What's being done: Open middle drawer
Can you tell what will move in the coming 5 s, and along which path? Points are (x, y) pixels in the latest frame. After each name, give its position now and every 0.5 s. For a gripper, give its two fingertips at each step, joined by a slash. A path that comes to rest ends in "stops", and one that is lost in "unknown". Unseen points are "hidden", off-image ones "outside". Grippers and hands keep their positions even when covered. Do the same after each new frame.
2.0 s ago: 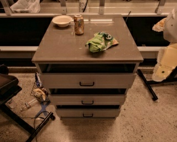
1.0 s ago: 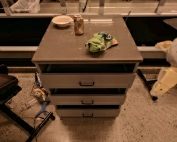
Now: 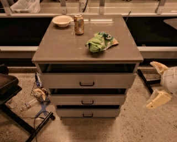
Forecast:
robot gripper: (151, 63)/(147, 107) (145, 68)/(141, 109) (139, 74)/(134, 112) (134, 81)/(127, 116) (130, 85)/(123, 118) (125, 88)/(118, 120) (116, 91)/(110, 122) (111, 92)/(106, 122) (110, 91)/(105, 120) (109, 90)/(104, 117) (109, 90)/(105, 117)

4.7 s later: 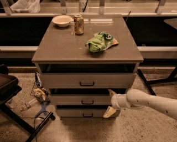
robot gripper: (109, 90)/(104, 117) (110, 91)/(105, 117) (110, 91)/(105, 114) (110, 92)/(105, 109) (109, 93)/(106, 104) (109, 93)/(106, 103) stops

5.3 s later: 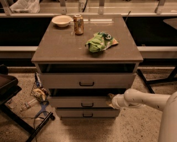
gray drawer with black handle: (87, 100) (87, 100) (87, 100) (87, 100) (87, 100) (87, 100) (87, 101) (87, 101) (87, 102) (87, 103) (87, 104)
robot gripper: (108, 94)/(106, 102) (108, 94)/(107, 103) (108, 94)/(107, 105) (109, 93)/(106, 111) (110, 91)/(105, 117) (108, 94)/(105, 112) (108, 97)/(106, 107) (108, 98)/(106, 106) (108, 99)/(107, 106) (109, 102)/(108, 108) (108, 103)/(107, 109)

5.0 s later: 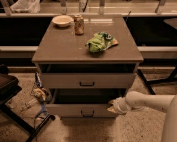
gray drawer with black handle: (87, 104) (87, 104) (87, 104) (87, 103) (87, 103) (87, 104) (87, 105) (87, 108) (87, 110) stops
robot gripper: (108, 103)/(107, 109) (108, 103)/(107, 109) (108, 103)/(107, 109) (110, 98)/(107, 120) (111, 96)/(107, 122) (111, 98)/(107, 120) (111, 104)/(109, 116) (113, 112)/(112, 120) (115, 118)/(114, 124) (116, 124)/(116, 128) (116, 124)/(115, 128)

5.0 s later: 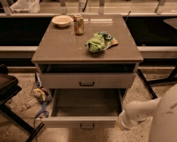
gray drawer with black handle: (87, 110) (87, 110) (87, 110) (87, 110) (87, 110) (87, 111) (87, 114) (87, 117) (87, 120) stops
robot gripper: (116, 124)/(115, 128) (116, 119)/(116, 124) (116, 114)/(116, 119) (114, 110)/(114, 114) (112, 106)/(113, 110) (111, 111)/(111, 114) (110, 118)/(110, 122) (110, 121)/(111, 124) (111, 130)/(111, 133) (111, 125)/(112, 134) (111, 121)/(112, 135)

